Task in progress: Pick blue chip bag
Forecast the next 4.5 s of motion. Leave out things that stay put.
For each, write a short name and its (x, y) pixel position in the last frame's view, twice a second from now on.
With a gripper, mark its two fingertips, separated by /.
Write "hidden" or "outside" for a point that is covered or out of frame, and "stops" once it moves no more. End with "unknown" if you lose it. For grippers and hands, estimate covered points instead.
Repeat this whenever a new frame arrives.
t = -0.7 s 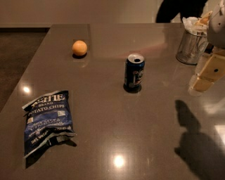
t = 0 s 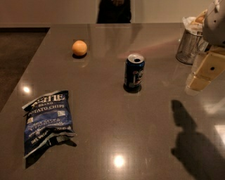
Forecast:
blue chip bag: (48, 121) (48, 121) (48, 121) (48, 121) (48, 121) (48, 121) (48, 121) (48, 119) (54, 109) (65, 94)
robot gripper: (190, 92)/(191, 24) (163, 99)/(167, 33) (136, 106)/(142, 41) (104, 118)/(116, 57) (82, 132)/(95, 74) (66, 147)/(77, 91) (57, 152)/(65, 100) (57, 140)/(61, 113) (62, 120)/(64, 109) (72, 99)/(73, 95)

